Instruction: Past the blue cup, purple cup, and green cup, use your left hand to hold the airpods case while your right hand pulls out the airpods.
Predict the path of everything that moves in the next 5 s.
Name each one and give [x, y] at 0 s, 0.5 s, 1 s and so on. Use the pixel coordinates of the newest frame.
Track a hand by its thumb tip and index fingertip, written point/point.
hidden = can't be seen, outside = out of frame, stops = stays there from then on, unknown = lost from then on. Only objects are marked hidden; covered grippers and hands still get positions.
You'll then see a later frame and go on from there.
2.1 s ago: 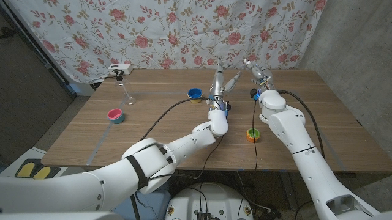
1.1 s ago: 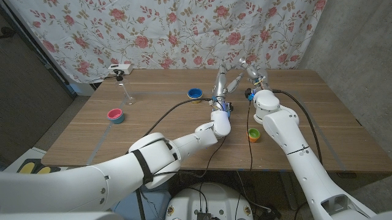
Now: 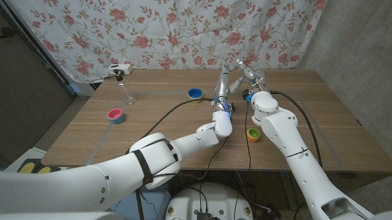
white airpods case: [240, 64] [240, 64] [240, 64] [240, 65] [239, 66] [239, 68] [238, 69] [237, 70] [237, 71] [235, 70] [231, 69]
left robot hand: [245, 74]/[232, 64] [245, 74]/[234, 64] [245, 75]/[234, 64] [244, 75]/[235, 66] [243, 75]/[235, 66] [242, 75]/[234, 67] [240, 76]/[234, 68] [239, 76]/[233, 68] [238, 76]/[232, 68] [236, 75]/[231, 68] [232, 74]/[227, 66]
right robot hand: [241, 66]/[241, 61] [241, 66]/[241, 61] [241, 66]/[241, 61] [241, 67]/[241, 62] [240, 69]/[240, 63] [239, 70]/[240, 64] [238, 71]/[239, 65] [238, 72]/[239, 66] [240, 72]/[239, 66] [243, 72]/[242, 65] [250, 74]/[248, 65]

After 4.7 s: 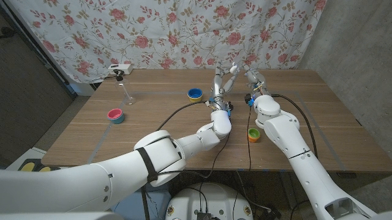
white airpods case: [235, 70] [228, 69] [224, 69] [223, 69] [222, 70] stops
white airpod earbud: hidden [231, 67] [227, 67] [226, 67] [225, 67] stops
left robot hand: [235, 75]/[230, 67] [229, 74]/[225, 66] [224, 74]/[222, 66] [222, 74]/[220, 67] [220, 75]/[219, 68] [219, 75]/[219, 68] [220, 75]/[220, 69] [220, 74]/[221, 70] [219, 72]/[221, 69] [219, 71]/[222, 69] [220, 73]/[223, 71]
right robot hand: [246, 73]/[244, 65] [252, 75]/[251, 65] [256, 76]/[254, 66] [256, 76]/[255, 66] [257, 76]/[255, 67] [257, 76]/[255, 66] [258, 75]/[256, 65] [260, 73]/[258, 64] [265, 70]/[262, 63] [269, 67]/[267, 62] [268, 66]/[269, 61]

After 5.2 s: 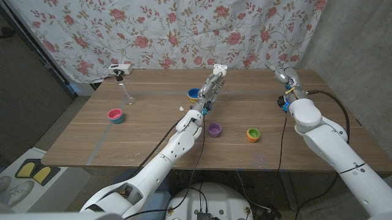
right robot hand: [267, 66]/[269, 62] [263, 66]/[266, 61] [259, 65]/[262, 61] [255, 64]/[258, 60] [252, 60]/[254, 57] [249, 59]/[250, 55] [244, 58]/[246, 54] [240, 57]/[242, 53] [237, 58]/[239, 54] [235, 60]/[236, 56] [232, 62]/[233, 58]

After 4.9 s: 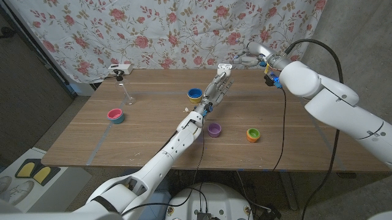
right robot hand: [233, 61]/[233, 57] [230, 63]/[231, 59] [227, 66]/[229, 61] [226, 67]/[228, 62] [225, 68]/[227, 64] [226, 68]/[228, 64] [227, 68]/[229, 64] [228, 68]/[229, 63] [230, 68]/[230, 63] stops

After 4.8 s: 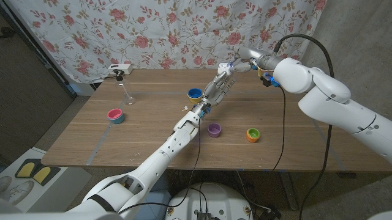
white airpod earbud: [229, 66] [230, 66] [231, 66] [232, 66] [233, 66] [234, 66] [235, 65] [237, 63] [242, 60] [249, 62] [252, 68]
right robot hand: [232, 68]/[231, 63] [233, 68]/[232, 63] [234, 68]/[233, 63] [235, 68]/[234, 64] [236, 68]/[235, 63] [237, 66]/[236, 62] [238, 65]/[237, 61] [239, 63]/[239, 59] [243, 59]/[245, 55] [250, 61]/[252, 57] [253, 66]/[255, 63]

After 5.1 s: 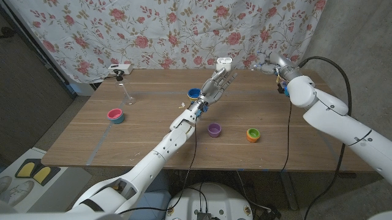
white airpod earbud: [252, 70] [252, 77] [251, 84] [249, 90] [248, 94] [247, 98] [246, 101] [245, 105] [244, 105] [245, 106] [247, 107]
right robot hand: [254, 68]/[255, 65] [253, 76]/[255, 73] [251, 83]/[253, 80] [250, 89]/[251, 86] [249, 93]/[250, 90] [248, 97]/[249, 94] [247, 100]/[248, 97] [245, 104]/[246, 101] [244, 105]/[246, 102] [245, 105]/[246, 102] [247, 102]/[248, 99]

